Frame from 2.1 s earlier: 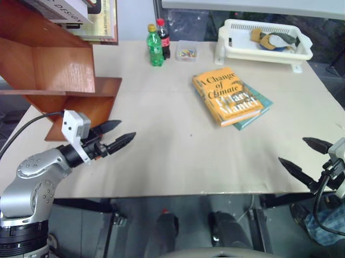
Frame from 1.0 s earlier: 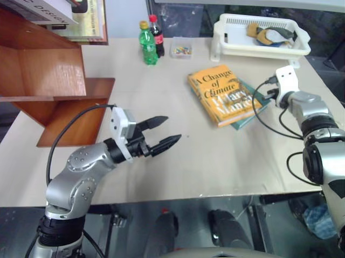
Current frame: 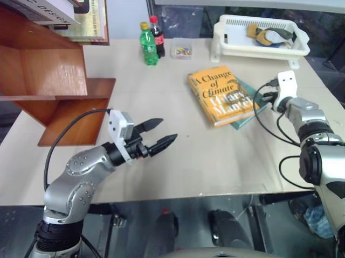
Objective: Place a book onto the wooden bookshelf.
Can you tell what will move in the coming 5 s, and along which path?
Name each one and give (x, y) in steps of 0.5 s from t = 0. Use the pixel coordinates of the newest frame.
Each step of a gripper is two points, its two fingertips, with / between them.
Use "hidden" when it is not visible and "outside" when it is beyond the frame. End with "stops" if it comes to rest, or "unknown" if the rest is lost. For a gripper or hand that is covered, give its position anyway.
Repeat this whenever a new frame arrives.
orange hardcover book: (222, 95) (211, 90) (204, 85) (206, 84) (205, 83) (204, 83) (203, 82) stops
teal hardcover book: (232, 101) (223, 97) (218, 93) (221, 91) (219, 91) (218, 90) (218, 89) stops
left gripper: (163, 119)/(178, 134) (158, 119)/(173, 133) (160, 117)/(172, 124) (170, 114)/(175, 114) (170, 117)/(174, 119) (169, 120)/(173, 124) (168, 122)/(172, 126) (167, 123)/(172, 127) (164, 123)/(169, 127) (160, 123)/(165, 128) (158, 124)/(163, 128)
right gripper: (261, 99)/(263, 95) (254, 103)/(257, 99) (247, 110)/(250, 106) (246, 116)/(251, 112) (245, 113)/(250, 108) (243, 111)/(248, 105) (242, 107)/(245, 100) (241, 105)/(242, 99) (237, 113)/(237, 109) (235, 120)/(236, 116) (241, 111)/(243, 104)

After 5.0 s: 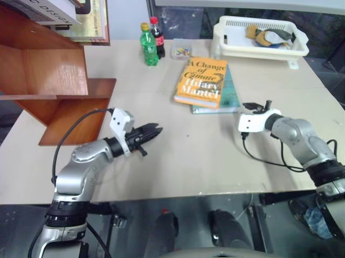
teal hardcover book: (215, 89) (214, 88) (214, 90) (213, 95) stops
left gripper: (158, 124)/(163, 128) (156, 123)/(161, 126) (154, 123)/(159, 127) (152, 127)/(156, 131) (152, 125)/(156, 129) (152, 124)/(156, 128) (154, 123)/(158, 127) (161, 117)/(167, 118) (171, 105)/(180, 97) (177, 106)/(184, 94) (183, 105)/(187, 92)
right gripper: (241, 111)/(243, 104) (237, 108)/(238, 104) (236, 118)/(237, 115) (239, 145)/(239, 142) (234, 129)/(236, 126) (227, 114)/(229, 111) (226, 106)/(230, 104) (227, 107)/(237, 102) (222, 110)/(243, 98) (212, 131)/(232, 110) (214, 135)/(235, 114)

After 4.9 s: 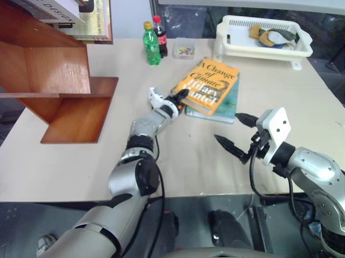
orange hardcover book: (206, 86) (197, 92) (190, 90) (210, 97) (209, 98) (210, 98) (211, 97) stops
teal hardcover book: (215, 95) (214, 95) (219, 96) (223, 97) (217, 96) stops
left gripper: (184, 104)/(189, 90) (178, 109)/(180, 98) (174, 107)/(175, 97) (189, 113)/(192, 103) (182, 119)/(190, 105) (174, 115)/(184, 103) (187, 112)/(195, 102) (198, 121)/(209, 104) (181, 115)/(189, 98) (187, 114)/(194, 98) (192, 113)/(199, 97)
right gripper: (214, 135)/(235, 114) (216, 134)/(237, 114) (218, 135)/(237, 114) (220, 133)/(240, 113) (220, 132)/(241, 112) (220, 130)/(242, 112) (224, 134)/(249, 118) (225, 133)/(250, 116) (224, 131)/(247, 114) stops

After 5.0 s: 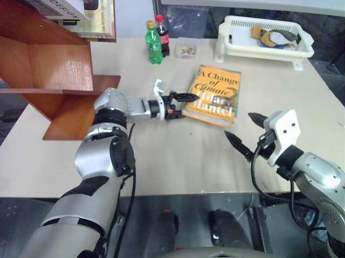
orange hardcover book: (212, 96) (210, 97) (211, 96) (205, 91) (203, 82) (207, 85) (187, 77) (216, 90) (218, 94) stops
left gripper: (192, 113)/(199, 97) (191, 111)/(198, 99) (189, 108)/(194, 98) (182, 103)/(187, 95) (177, 91)/(183, 85) (186, 97)/(190, 88) (175, 95)/(175, 84) (196, 106)/(200, 95) (193, 111)/(200, 96) (194, 119)/(204, 103) (195, 114)/(203, 102)
right gripper: (224, 131)/(248, 113) (224, 132)/(249, 114) (226, 138)/(252, 119) (226, 135)/(252, 117) (220, 133)/(243, 113) (220, 133)/(241, 114) (221, 134)/(243, 114) (222, 134)/(244, 115) (221, 132)/(243, 113) (221, 131)/(245, 112) (223, 136)/(247, 115)

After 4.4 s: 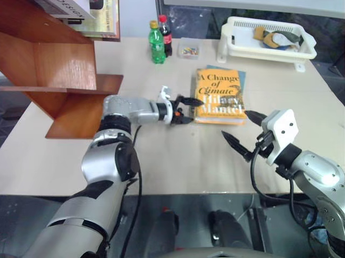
orange hardcover book: (219, 96) (217, 95) (215, 94) (212, 94) (207, 70) (200, 59) (122, 68) (60, 66) (56, 74) (52, 82) (52, 82)
teal hardcover book: (219, 93) (218, 93) (216, 93) (215, 94) (216, 94) (216, 94) (214, 93) (213, 93) (211, 93) stops
left gripper: (194, 119)/(204, 103) (195, 115)/(203, 102) (196, 111)/(202, 101) (194, 108)/(199, 100) (179, 87)/(187, 91) (163, 66)/(173, 80) (91, 57)/(92, 74) (17, 56)/(22, 75) outside outside outside
right gripper: (221, 131)/(244, 111) (223, 135)/(247, 115) (224, 139)/(249, 118) (223, 140)/(248, 117) (217, 139)/(239, 115) (210, 138)/(229, 113) (218, 136)/(235, 105) (223, 126)/(238, 87) (220, 125)/(234, 88) (218, 125)/(230, 90) (221, 127)/(232, 92)

